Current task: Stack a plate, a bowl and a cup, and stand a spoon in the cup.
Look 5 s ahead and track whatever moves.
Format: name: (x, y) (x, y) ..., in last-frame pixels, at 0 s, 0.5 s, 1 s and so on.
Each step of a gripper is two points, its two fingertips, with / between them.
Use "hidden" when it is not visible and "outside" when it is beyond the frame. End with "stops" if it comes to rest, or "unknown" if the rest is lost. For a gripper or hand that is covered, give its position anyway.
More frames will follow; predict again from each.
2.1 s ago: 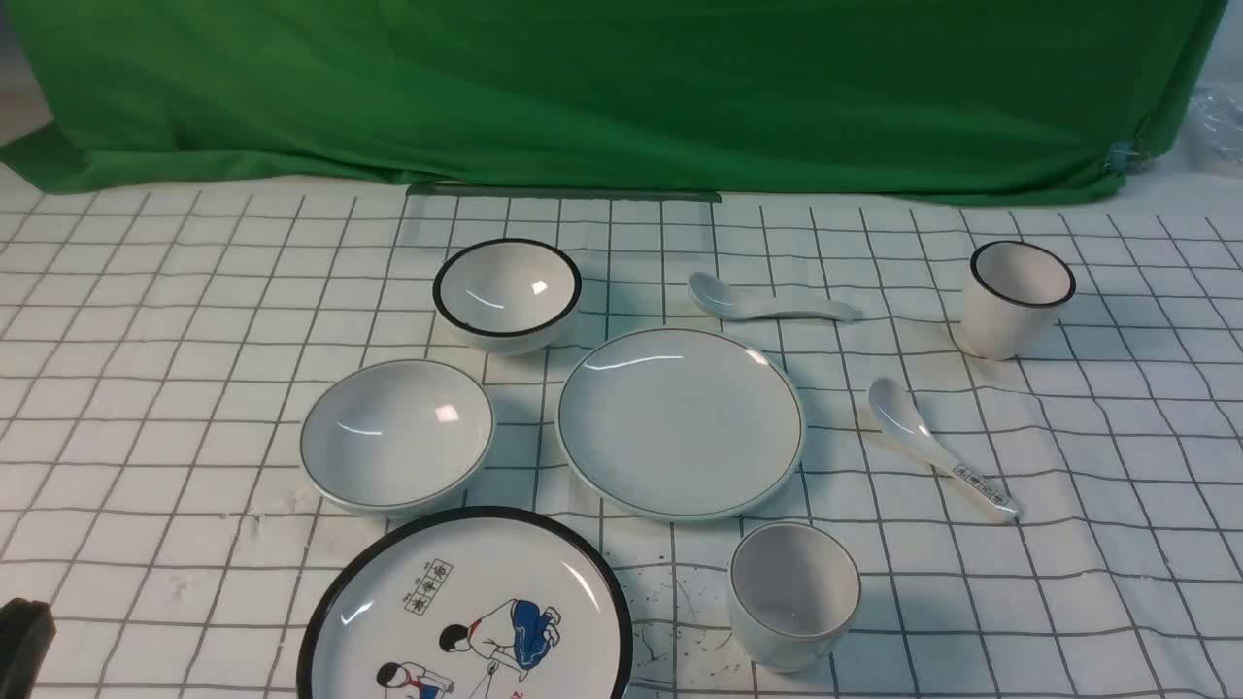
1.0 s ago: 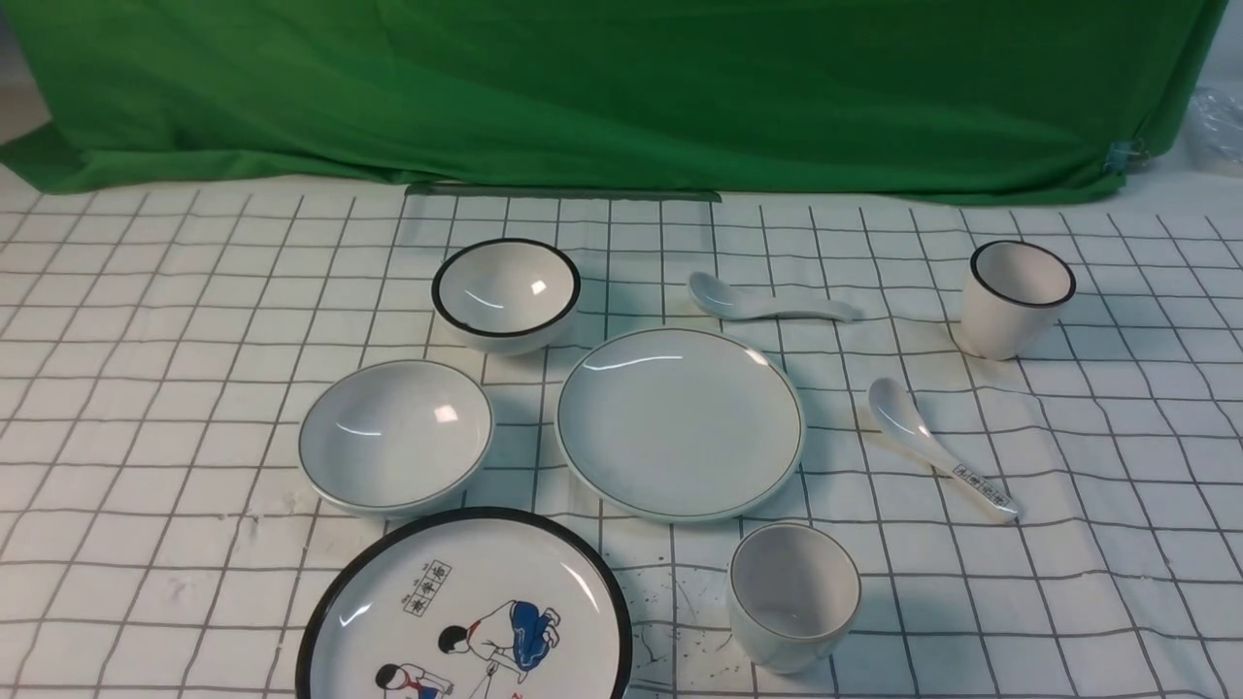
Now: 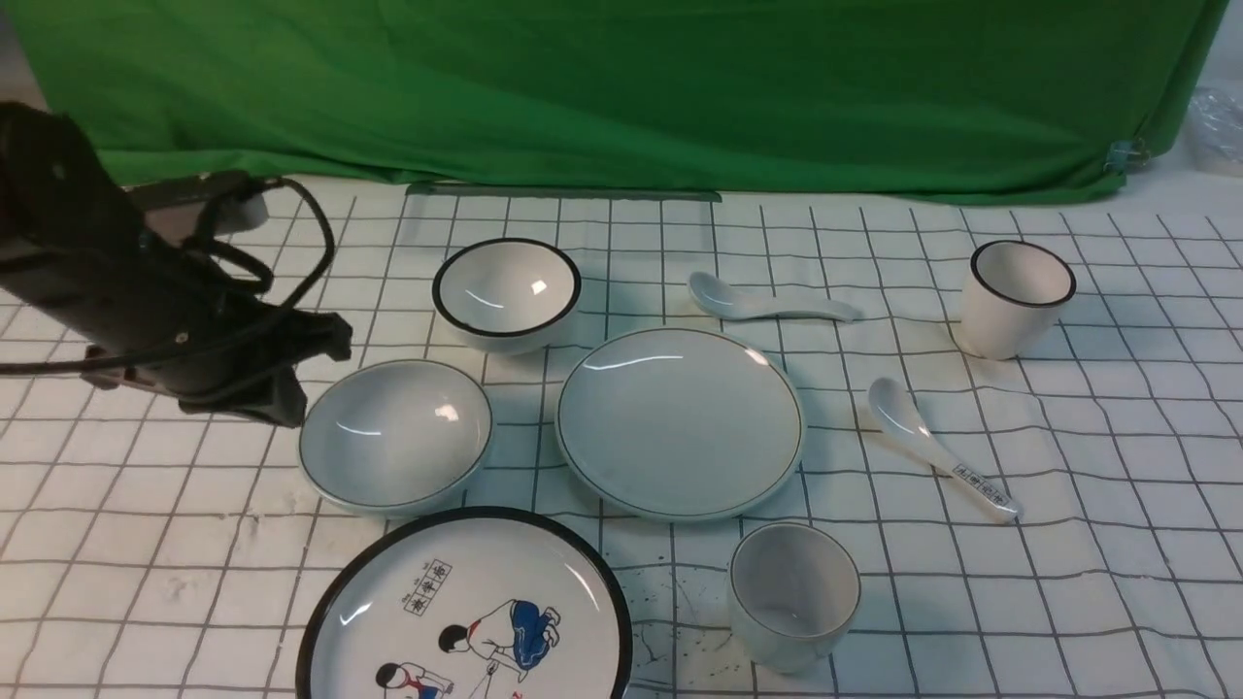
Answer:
pale bowl with thin rim: (396, 437) (399, 431) (467, 396) (690, 364) (691, 397) stops
pale cup with thin rim: (794, 596) (794, 596) (794, 596) (794, 596) (794, 596) (794, 590) (794, 582) (736, 378) (702, 372) stops
robot's left gripper: (312, 435)/(314, 435) (307, 447)/(366, 449) (393, 399)/(398, 399) (638, 412)/(643, 411) (636, 440)/(643, 439) (607, 376)/(663, 374) (527, 231)/(527, 231) (394, 410)/(394, 410) (369, 451)/(369, 451) (368, 440)/(368, 440) (374, 438)/(374, 438)
robot's right gripper: outside (1169, 506)/(1174, 505) (1128, 469)/(1140, 467) (1108, 477)/(1127, 474) (1005, 486)/(1058, 478) (864, 564)/(931, 553) (836, 561)/(847, 557) (759, 282)/(770, 279) (743, 356)/(755, 354) (751, 250)/(805, 229) (818, 302)/(845, 260)

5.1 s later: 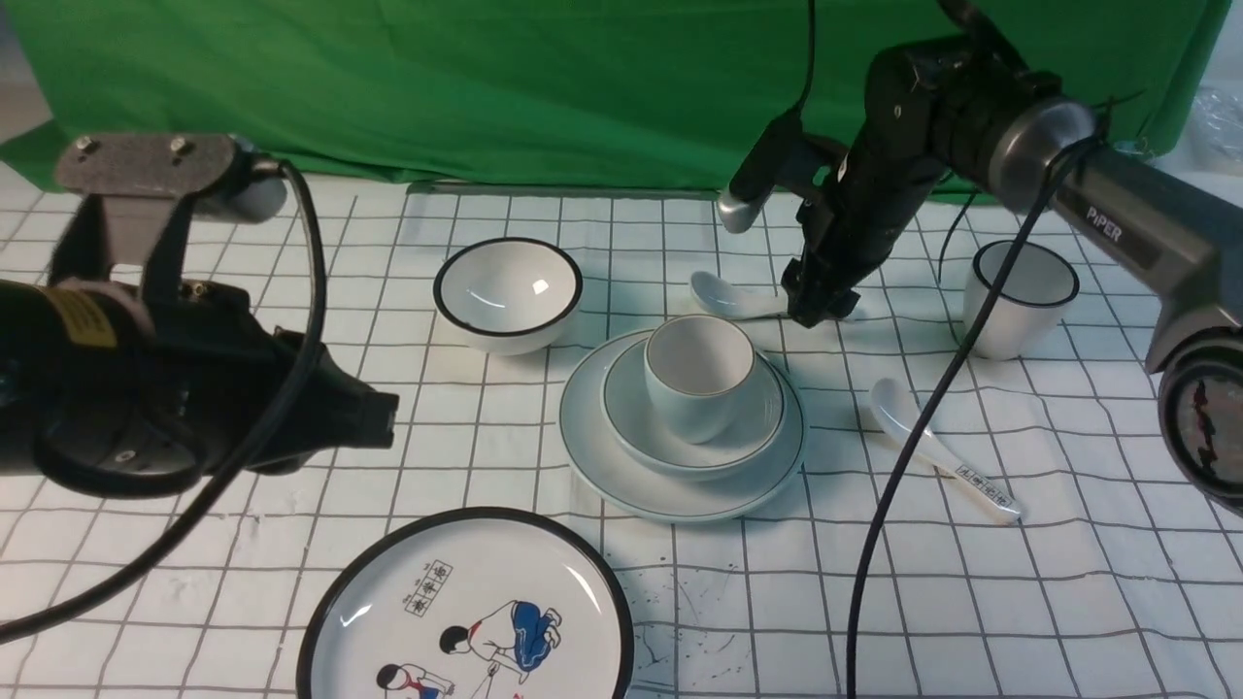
plain white ceramic spoon: (767, 303) (788, 266) (839, 213) (845, 244) (787, 314) (737, 368) (726, 362) (718, 377) (705, 378) stops
robot's left gripper: (374, 439)/(375, 439) (375, 444)/(375, 444) (389, 456)/(389, 456) (378, 496)/(378, 496) (376, 515)/(376, 515) (376, 516)/(376, 516) (376, 516)/(376, 516) (376, 515)/(376, 515) (376, 515)/(376, 515) (362, 511)/(362, 511) (365, 482)/(365, 482)
robot's right gripper: (809, 316)/(835, 269) (808, 321)/(815, 309) (855, 146)/(865, 143) (866, 345)/(877, 343) (788, 435)/(798, 432) (754, 402)/(764, 400) (750, 402)/(762, 399) (741, 411)/(758, 407) (715, 351)/(755, 341) (931, 20)/(946, 17) outside

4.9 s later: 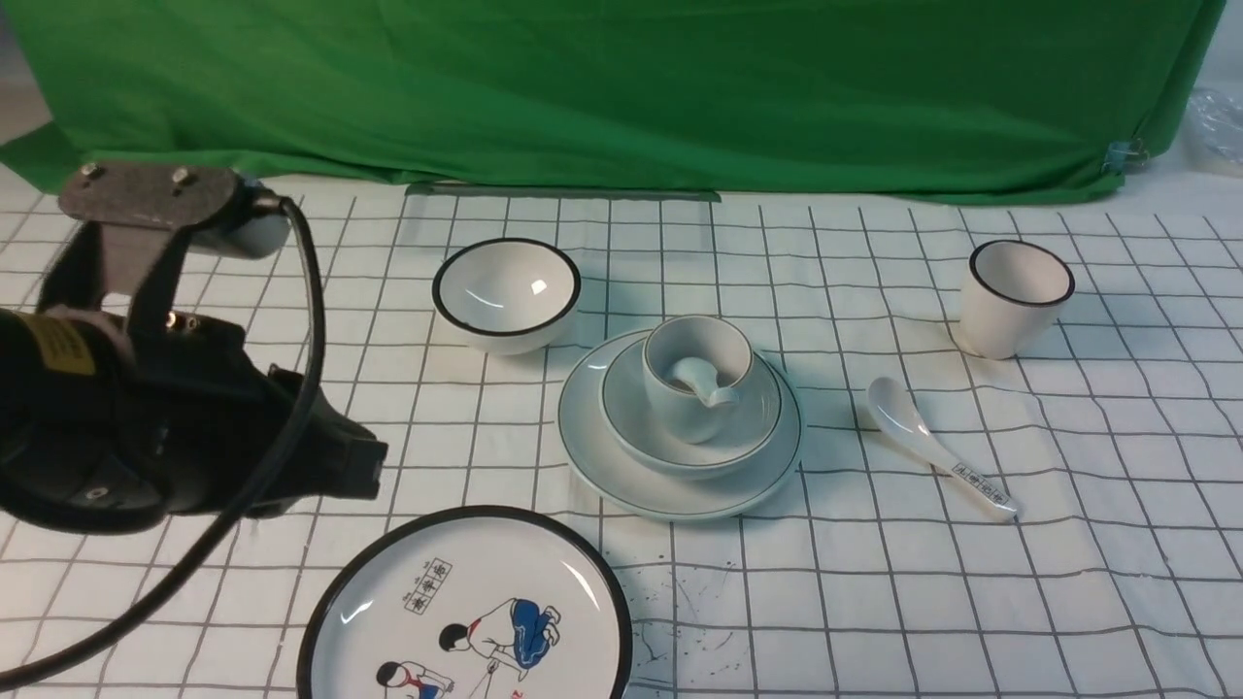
robot's left gripper: (365, 483)/(365, 483) (330, 446)/(330, 446) (140, 392)/(140, 392) (119, 389)/(119, 389) (11, 597)/(11, 597) (53, 623)/(53, 623) stops

